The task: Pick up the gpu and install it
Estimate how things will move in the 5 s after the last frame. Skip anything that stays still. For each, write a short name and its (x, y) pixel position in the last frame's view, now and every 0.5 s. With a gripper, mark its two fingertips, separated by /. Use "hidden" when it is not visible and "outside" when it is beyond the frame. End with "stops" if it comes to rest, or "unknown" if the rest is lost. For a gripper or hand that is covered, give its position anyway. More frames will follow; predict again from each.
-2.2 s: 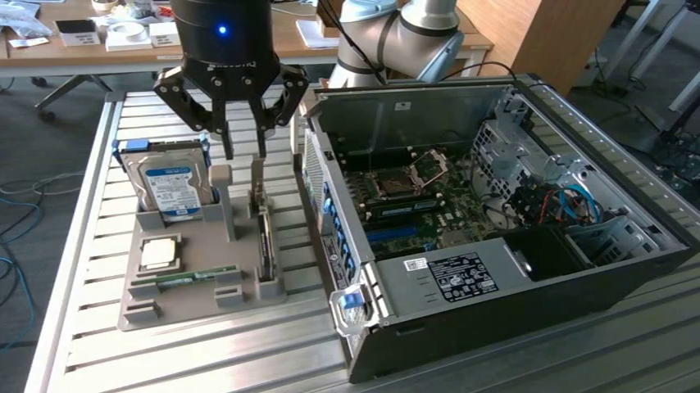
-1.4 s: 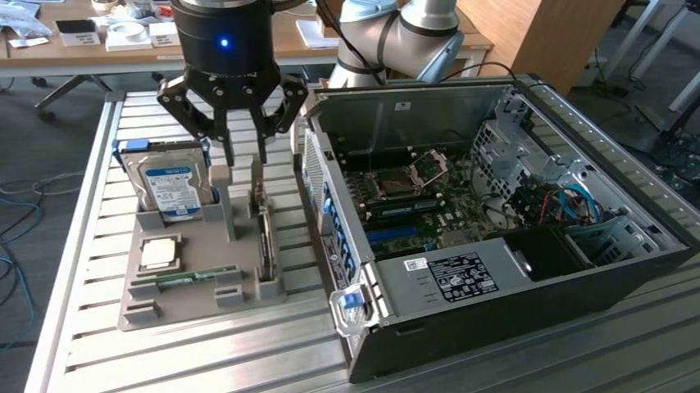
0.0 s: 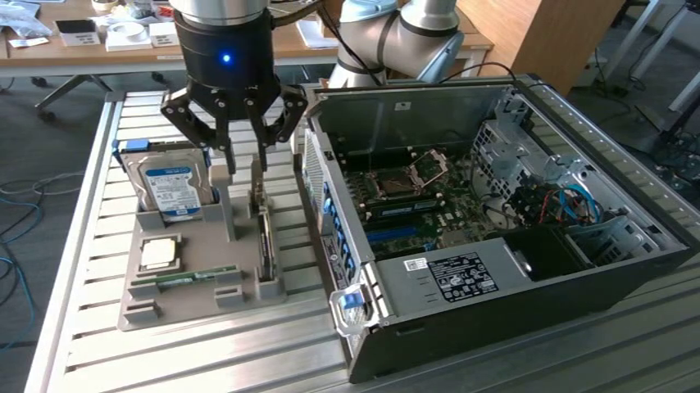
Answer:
gripper: (263, 167)/(235, 169) (264, 172)/(236, 175) (264, 178)/(236, 180) (265, 183)/(237, 185) (265, 188)/(238, 190) (265, 191)/(239, 194) (265, 191)/(239, 194) (265, 193)/(239, 196) stops

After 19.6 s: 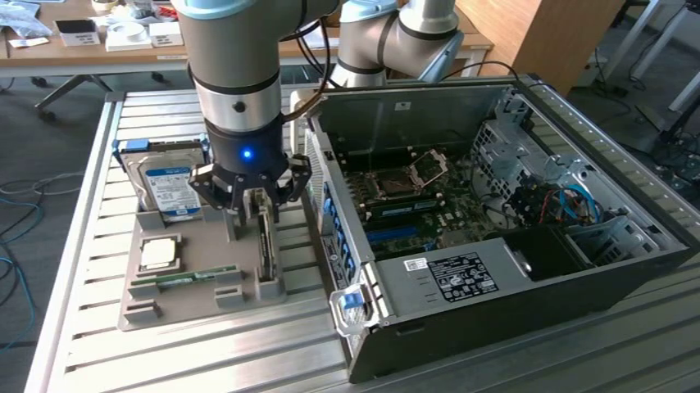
gripper: (276, 218)/(246, 222) (276, 219)/(246, 222) (276, 221)/(246, 224) (276, 222)/(247, 226) (277, 223)/(247, 226) (277, 225)/(248, 229) (277, 228)/(248, 231) (277, 230)/(249, 234) stops

